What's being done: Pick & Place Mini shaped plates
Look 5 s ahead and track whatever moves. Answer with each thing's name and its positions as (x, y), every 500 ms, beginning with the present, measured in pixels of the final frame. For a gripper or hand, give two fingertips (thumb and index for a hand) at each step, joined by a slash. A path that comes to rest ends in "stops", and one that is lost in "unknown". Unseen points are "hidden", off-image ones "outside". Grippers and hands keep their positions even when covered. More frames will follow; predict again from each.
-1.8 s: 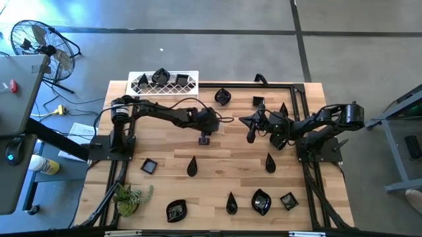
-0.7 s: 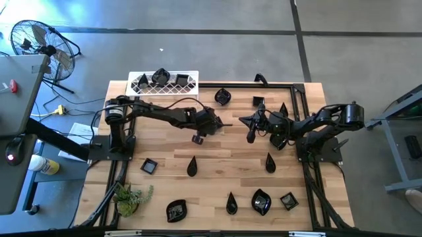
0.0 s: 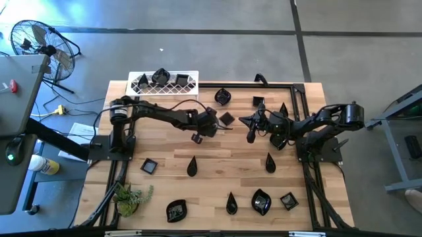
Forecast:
robot's left gripper: (213, 124)/(211, 128) (214, 131)/(214, 133) (213, 137)/(213, 138) (205, 134)/(205, 134) (205, 134)/(205, 134) (205, 134)/(205, 134) (205, 134)/(205, 134) (205, 136)/(205, 136) stops
robot's right gripper: (239, 119)/(239, 118) (239, 118)/(239, 117) (232, 121)/(238, 115) (226, 122)/(234, 113) (226, 121)/(235, 114) (226, 122)/(235, 114) (227, 121)/(234, 116) (224, 120)/(230, 114) (224, 121)/(233, 114) stops

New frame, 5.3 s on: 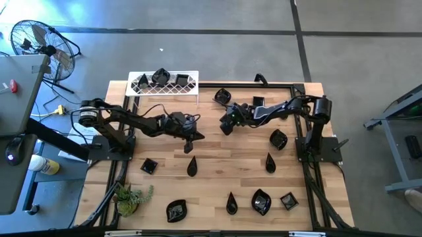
black square mini plate: (228, 118) (227, 118) (226, 118) (219, 117) (212, 113) (208, 102) (205, 92) (205, 95) stops
robot's left gripper: (205, 138)/(205, 138) (205, 138)/(205, 138) (205, 137)/(205, 137) (205, 132)/(205, 134) (205, 124)/(207, 130) (203, 109)/(206, 115) (197, 103)/(201, 108) (202, 98)/(207, 104) (205, 100)/(209, 105) (208, 104)/(208, 104) (205, 104)/(205, 104)
robot's right gripper: (223, 123)/(231, 116) (224, 123)/(230, 117) (222, 122)/(228, 116) (218, 121)/(224, 116) (208, 114)/(213, 111) (204, 100)/(206, 97) (207, 92)/(207, 89) (208, 96)/(207, 92) stops

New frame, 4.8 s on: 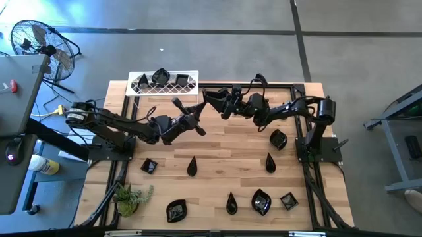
black square mini plate: (205, 97) (205, 98) (204, 98) (205, 98) (200, 94) (191, 87) (189, 82) (188, 78) hidden hidden hidden
robot's left gripper: (206, 103)/(206, 103) (204, 105)/(204, 105) (203, 104)/(203, 104) (203, 104)/(203, 104) (198, 101)/(198, 101) (185, 93)/(185, 93) (181, 85)/(181, 85) (182, 83)/(182, 83) (179, 85)/(179, 85) (181, 75)/(181, 75) (176, 76)/(176, 76)
robot's right gripper: (207, 97)/(206, 92) (207, 99)/(206, 93) (206, 101)/(205, 94) (206, 106)/(204, 98) (206, 118)/(203, 109) (204, 127)/(205, 122) (204, 133)/(204, 133) (213, 133)/(213, 132) (218, 128)/(218, 128) stops

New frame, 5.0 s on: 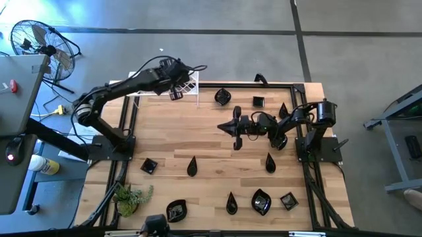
hand on the left: outside (154, 235)/(150, 230) (154, 235)/(150, 230) outside outside outside outside outside (148, 227)/(150, 220) stops
robot's left gripper: (176, 76)/(176, 76) (178, 76)/(178, 76) (177, 75)/(177, 75) (177, 74)/(179, 78) (186, 76)/(186, 76) (193, 89)/(193, 89) (187, 79)/(187, 79) (185, 72)/(185, 72) (182, 73)/(182, 73) (183, 75)/(183, 75) (182, 78)/(182, 78)

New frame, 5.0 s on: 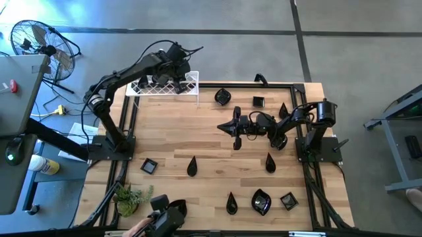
robot's left gripper: (182, 78)/(182, 78) (181, 78)/(181, 78) (181, 77)/(182, 82) (186, 86)/(187, 88) (194, 103)/(194, 104) (194, 113)/(194, 113) (193, 116)/(193, 116) stops
robot's right gripper: (218, 127)/(218, 127) (218, 127)/(218, 127) (218, 127)/(218, 127) (218, 127)/(218, 127) (223, 123)/(223, 123) (234, 115)/(234, 115) (239, 118)/(239, 118) (245, 109)/(248, 108) (247, 99)/(252, 98) (232, 94)/(237, 94) (228, 97)/(231, 96)

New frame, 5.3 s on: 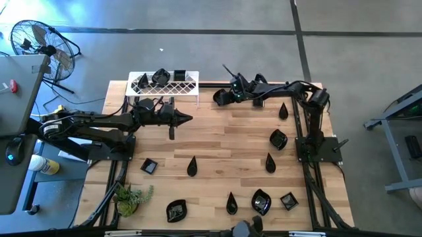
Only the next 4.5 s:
black leaf-shaped mini bowl: (222, 97) (221, 97) (220, 98) (217, 100) (209, 111) (202, 120) (197, 123) stops
robot's left gripper: (193, 118)/(193, 118) (193, 118)/(193, 118) (193, 118)/(193, 118) (193, 118)/(193, 118) (193, 118)/(193, 118) (193, 118)/(193, 118) (192, 120)/(192, 120) (190, 125)/(190, 125) (186, 124)/(188, 126) (187, 124)/(191, 126)
robot's right gripper: (228, 98)/(230, 98) (228, 98)/(232, 97) (225, 99)/(227, 99) (223, 98)/(224, 98) (217, 114)/(217, 114) (206, 119)/(207, 119) (203, 122)/(207, 120) (220, 116)/(221, 116) (235, 110)/(235, 110) (235, 111)/(235, 111)

